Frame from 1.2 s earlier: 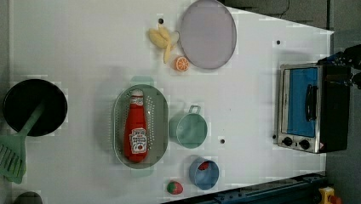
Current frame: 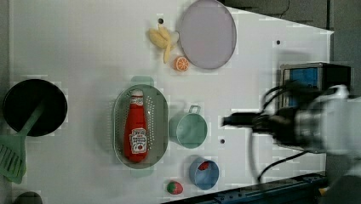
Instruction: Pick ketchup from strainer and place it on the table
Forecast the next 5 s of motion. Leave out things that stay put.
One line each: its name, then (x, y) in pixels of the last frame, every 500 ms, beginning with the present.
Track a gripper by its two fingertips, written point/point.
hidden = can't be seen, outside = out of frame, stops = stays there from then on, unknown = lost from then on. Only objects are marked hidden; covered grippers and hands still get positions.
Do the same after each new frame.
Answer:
red plush ketchup bottle: (136, 128) (136, 128) (136, 128) (136, 128) (137, 127) (139, 126) (145, 126) (161, 126) (216, 88) (266, 57) (289, 68)
robot gripper: (222, 121)/(234, 122) (192, 128)/(206, 129) (162, 135)/(178, 136) (131, 142)/(150, 142) (129, 139)/(147, 139) (128, 136)/(145, 136) (133, 134)/(149, 134) (146, 134)/(164, 135) (204, 91)/(222, 99) (257, 58)/(275, 70) (280, 68)/(298, 77)

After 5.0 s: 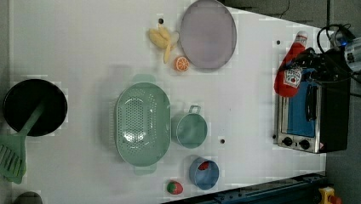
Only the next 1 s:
red plush ketchup bottle: (290, 67) (271, 77) (245, 95)
robot gripper: (281, 67)/(300, 77) (262, 79)/(279, 87) (237, 97)/(252, 103)

